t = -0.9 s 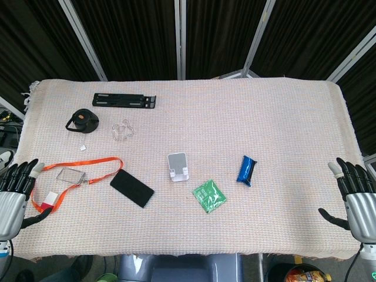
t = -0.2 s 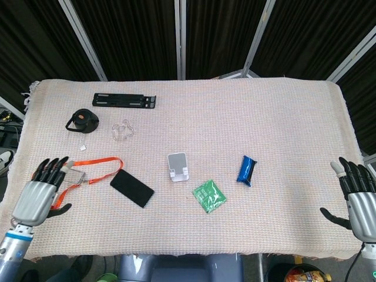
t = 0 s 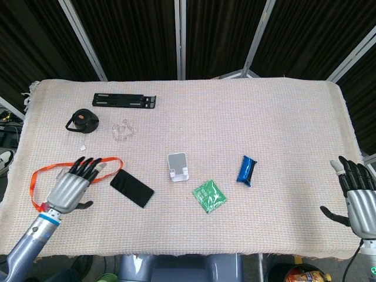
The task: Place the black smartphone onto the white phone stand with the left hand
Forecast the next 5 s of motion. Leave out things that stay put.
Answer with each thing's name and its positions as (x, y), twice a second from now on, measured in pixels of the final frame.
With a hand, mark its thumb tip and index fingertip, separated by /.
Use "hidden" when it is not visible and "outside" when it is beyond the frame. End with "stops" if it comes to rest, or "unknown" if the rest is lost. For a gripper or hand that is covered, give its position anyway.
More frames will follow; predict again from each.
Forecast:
black smartphone: (132, 188) (132, 188) (132, 188) (133, 188) (129, 175) (143, 152) (167, 154) (171, 155) (175, 157) stops
left robot hand: (92, 202)/(106, 163) (122, 197)/(145, 173) (128, 201)/(149, 181) (129, 201)/(149, 182) (126, 188)/(147, 175) (136, 164)/(157, 153) (155, 161)/(178, 152) (160, 161)/(182, 153) (164, 162)/(186, 154) (164, 160)/(199, 154) (154, 157)/(188, 142)
right robot hand: (321, 207)/(331, 161) (327, 204)/(338, 159) (328, 203)/(340, 158) (328, 204)/(341, 157) (329, 204)/(343, 157) (332, 203)/(349, 156) (340, 203)/(360, 156) (345, 202)/(366, 155) (347, 202)/(370, 155) (346, 202)/(369, 156) (344, 204)/(366, 156)

